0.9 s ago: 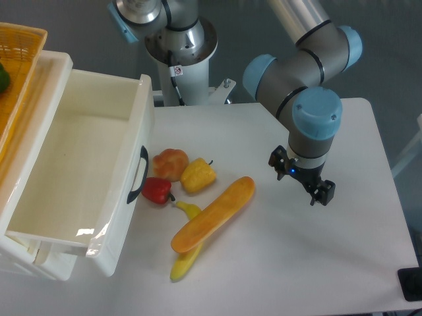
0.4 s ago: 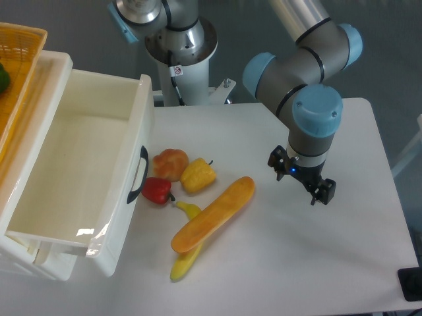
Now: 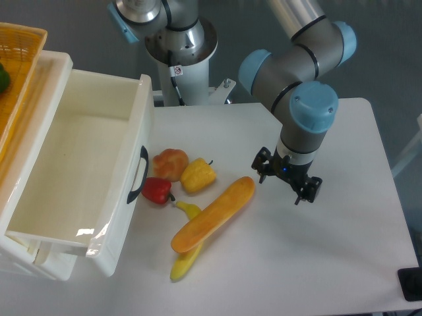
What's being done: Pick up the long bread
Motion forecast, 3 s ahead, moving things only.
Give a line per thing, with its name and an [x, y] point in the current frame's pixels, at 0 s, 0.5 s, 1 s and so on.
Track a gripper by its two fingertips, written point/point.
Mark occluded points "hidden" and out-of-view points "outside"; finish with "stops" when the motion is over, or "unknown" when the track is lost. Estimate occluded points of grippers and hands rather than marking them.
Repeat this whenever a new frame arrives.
long orange bread: [214, 215] [214, 215] [214, 215] [214, 215] [216, 222] [221, 228] [245, 230]
gripper: [299, 201]/[266, 182] [263, 204]/[233, 184] [243, 215]/[214, 194] [240, 221]/[212, 202] [233, 221]/[216, 209] [225, 216]/[225, 216] [249, 219]/[249, 219]

